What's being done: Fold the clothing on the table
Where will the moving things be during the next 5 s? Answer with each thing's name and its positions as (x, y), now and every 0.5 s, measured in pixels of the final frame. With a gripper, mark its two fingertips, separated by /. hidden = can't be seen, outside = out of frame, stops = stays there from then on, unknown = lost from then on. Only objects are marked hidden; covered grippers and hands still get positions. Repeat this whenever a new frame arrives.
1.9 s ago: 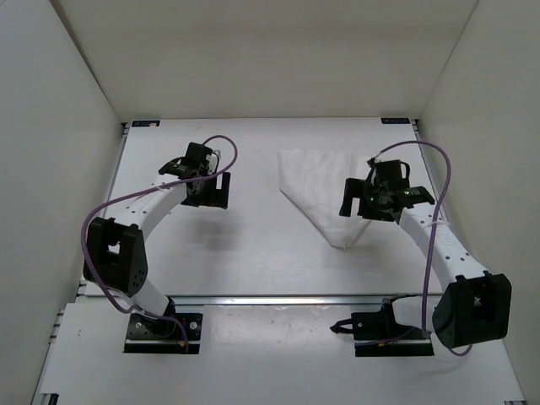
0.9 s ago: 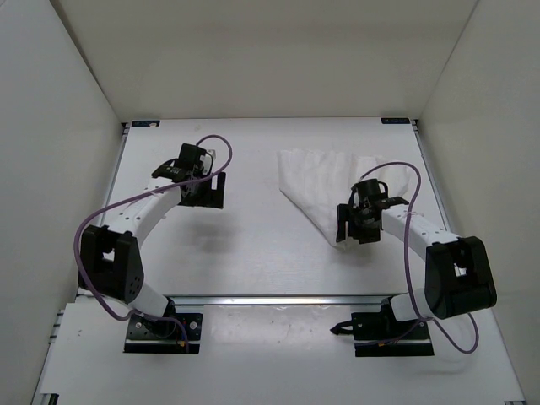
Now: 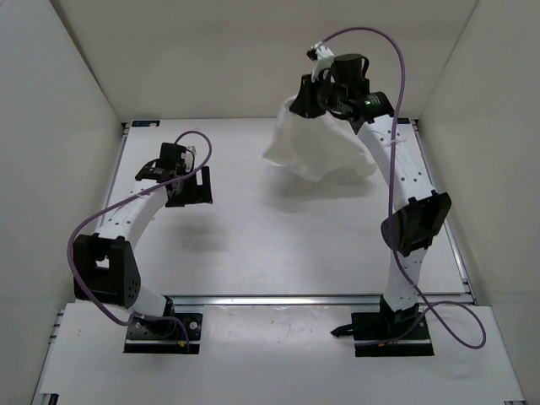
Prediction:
white pleated skirt: (319, 146) (286, 179) (265, 199) (262, 198) (264, 197) (268, 192) (252, 192) (221, 198) (227, 199) (228, 203) (228, 205)
robot's left gripper: (185, 203)/(212, 200) (191, 191)/(217, 184) (231, 230)/(253, 221) (229, 241)/(248, 229) (229, 234)/(245, 225) (244, 227)/(244, 227) (194, 156)/(194, 156) (221, 174)/(221, 174) (203, 150)/(203, 150) (195, 185)/(195, 185) (195, 188)/(195, 188)
robot's right gripper: (293, 109)/(293, 109) (311, 158)/(311, 158) (310, 225)/(310, 225) (312, 223)/(312, 223) (313, 225)/(313, 225) (324, 202)/(324, 202) (356, 131)/(356, 131) (295, 175)/(306, 173) (244, 167)/(257, 163) (227, 179)/(240, 173) (209, 215)/(221, 203)

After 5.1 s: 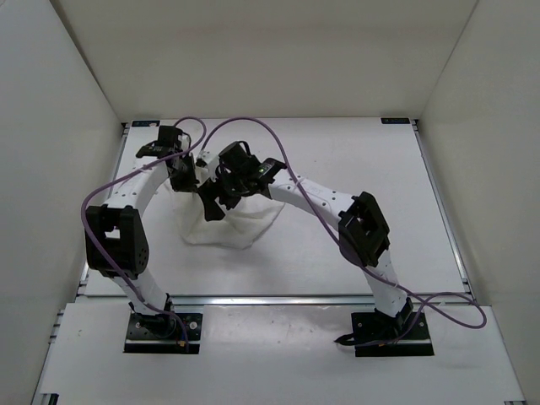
white pleated skirt: (229, 205) (229, 205) (229, 205) (244, 198) (274, 211) (283, 220) (284, 220) (283, 220) (283, 218) (275, 179) (271, 186)
robot's left gripper: (197, 190)/(197, 190) (201, 203)/(201, 203) (202, 201)/(202, 201) (201, 205)/(201, 205) (215, 207)/(215, 207) (227, 217)/(227, 217) (221, 216)/(221, 216) (223, 217)/(223, 217) (222, 219)/(222, 219) (225, 144)/(225, 144) (227, 138)/(227, 138)
robot's right gripper: (208, 218)/(220, 204) (220, 220)/(230, 202) (230, 221)/(231, 219) (245, 175)/(246, 174) (301, 198)/(305, 197) (289, 197)/(299, 193) (271, 208)/(281, 198) (266, 210)/(276, 198) (275, 202)/(275, 202) (310, 119)/(311, 119) (336, 152)/(336, 152)

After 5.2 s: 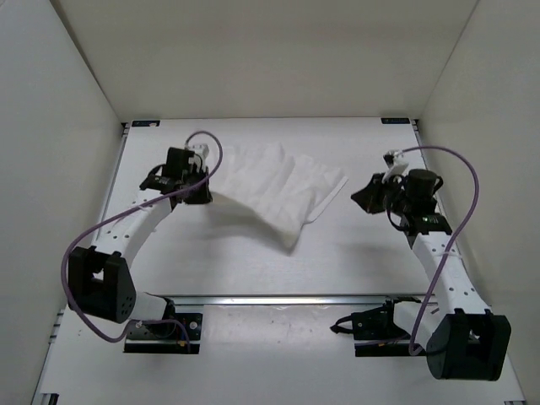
white pleated skirt: (270, 188) (243, 212) (242, 213) (241, 214) (240, 213) (257, 198) (263, 202) (262, 211) (260, 215) stops
robot's left gripper: (212, 198)/(212, 198) (215, 229)/(215, 229) (210, 236)/(210, 236) (210, 237)/(210, 237) (211, 237)/(211, 237) (219, 227)/(220, 227) (233, 237)/(234, 237) (233, 259)/(234, 259) (231, 262)/(233, 263) (215, 247)/(238, 250) (209, 273)/(228, 270)
robot's right gripper: (350, 196)/(350, 196) (314, 221)/(321, 220) (282, 239)/(293, 236) (280, 259)/(292, 255) (282, 253)/(282, 253) (306, 228)/(306, 228) (325, 222)/(325, 222) (322, 233)/(327, 234) (316, 248)/(325, 249) (317, 253)/(317, 253) (316, 252)/(316, 252)

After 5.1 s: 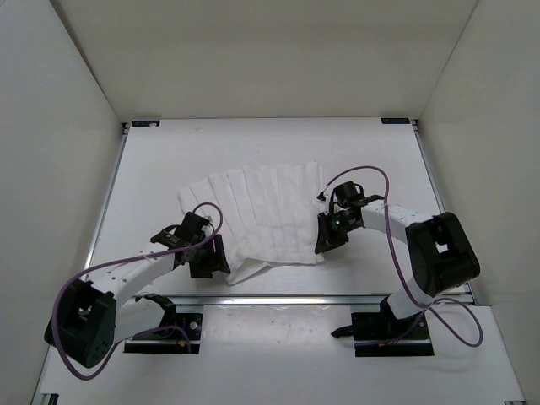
white pleated skirt: (259, 219) (262, 208) (269, 186) (288, 114) (279, 186) (268, 204) (279, 158) (278, 166) (268, 205) (276, 150) (278, 155)
robot's left gripper: (211, 275)/(230, 270) (224, 270)/(228, 268) (223, 239)/(223, 239) (233, 79)/(233, 79) (225, 225)/(225, 225) (231, 191)/(231, 191) (236, 85)/(236, 85) (237, 224)/(237, 224) (223, 224)/(223, 224) (236, 97)/(236, 97) (233, 227)/(233, 227)
robot's right gripper: (316, 252)/(316, 252) (316, 254)/(316, 254) (318, 220)/(318, 220) (353, 86)/(353, 86) (331, 234)/(331, 234) (330, 191)/(330, 191) (345, 94)/(345, 94) (335, 221)/(335, 221) (324, 224)/(324, 224) (342, 88)/(342, 88) (332, 228)/(332, 228)

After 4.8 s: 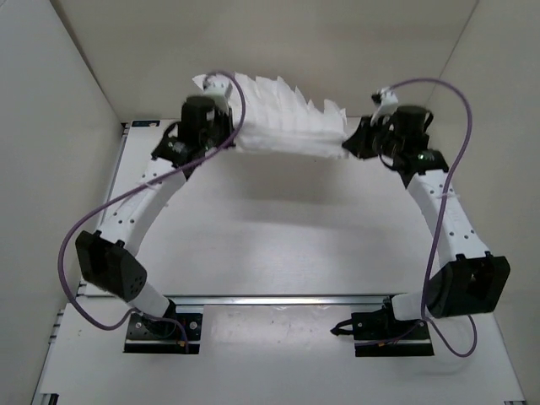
white pleated skirt: (280, 118) (275, 203) (276, 216) (280, 200) (280, 197) (280, 197) (282, 200) (288, 206) (285, 207) (280, 206) (280, 206)
robot's left gripper: (236, 132)/(236, 132) (216, 227)/(216, 227) (228, 205)/(228, 205) (218, 181)/(242, 174) (238, 194)/(238, 194) (231, 182)/(232, 182) (238, 185)/(239, 185) (247, 198)/(247, 198) (240, 210)/(258, 207) (232, 204)/(256, 202) (217, 205)/(242, 202)
robot's right gripper: (345, 145)/(345, 145) (325, 235)/(325, 235) (319, 213)/(319, 213) (319, 189)/(330, 193) (318, 200)/(322, 200) (315, 208)/(323, 210) (313, 217)/(313, 217) (335, 211)/(335, 211) (340, 199)/(352, 201) (342, 210)/(363, 214) (333, 207)/(352, 210)

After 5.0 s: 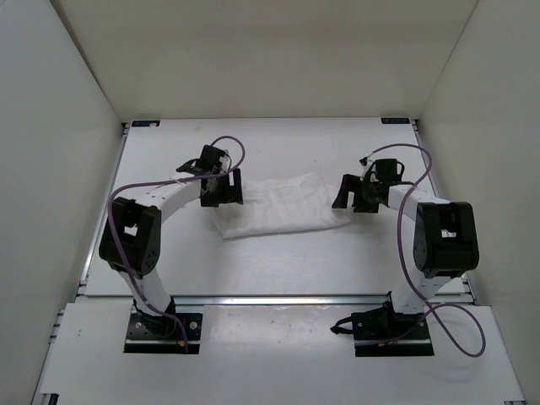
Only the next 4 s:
white pleated skirt: (280, 206) (282, 205) (299, 200) (304, 203) (302, 205) (298, 206) stops
robot's left gripper: (217, 205)/(242, 202) (226, 213)/(236, 212) (260, 211)/(262, 211) (285, 205)/(286, 204) (282, 212)/(286, 210) (247, 195)/(261, 184) (280, 192)/(280, 192) (274, 234)/(274, 234) (249, 204)/(274, 203)
robot's right gripper: (333, 207)/(352, 210) (333, 210)/(335, 210) (341, 186)/(341, 186) (287, 202)/(287, 202) (280, 196)/(281, 196) (291, 180)/(299, 179) (316, 208)/(316, 208) (317, 218)/(317, 218) (317, 184)/(333, 184)

